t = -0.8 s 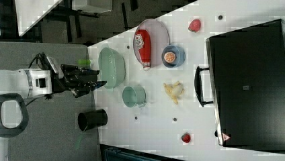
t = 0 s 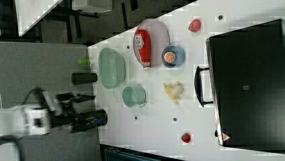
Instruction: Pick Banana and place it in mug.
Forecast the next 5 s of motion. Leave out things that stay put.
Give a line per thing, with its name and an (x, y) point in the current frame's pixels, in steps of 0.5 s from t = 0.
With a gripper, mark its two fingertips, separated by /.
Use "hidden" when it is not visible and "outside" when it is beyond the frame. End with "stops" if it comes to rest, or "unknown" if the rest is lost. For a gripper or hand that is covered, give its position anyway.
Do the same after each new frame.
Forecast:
peeled yellow toy banana: (174, 91) (174, 91) (174, 91) (175, 91) (165, 94) (153, 98) (138, 102) (122, 106) (108, 108) (107, 105) (117, 100)
black robot gripper: (95, 97)/(106, 117) (138, 99)/(150, 114) (163, 98)/(172, 107) (173, 94)/(178, 96) (165, 96)/(169, 97) (153, 99)/(156, 101) (138, 103)/(141, 104) (122, 106)/(125, 108) (108, 109)/(110, 110) (106, 105)/(109, 107) (111, 102)/(117, 107)

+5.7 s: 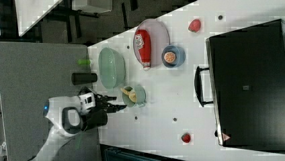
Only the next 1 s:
black robot gripper: (117, 98)/(126, 106) (101, 90)/(112, 106) (90, 85)/(100, 106)

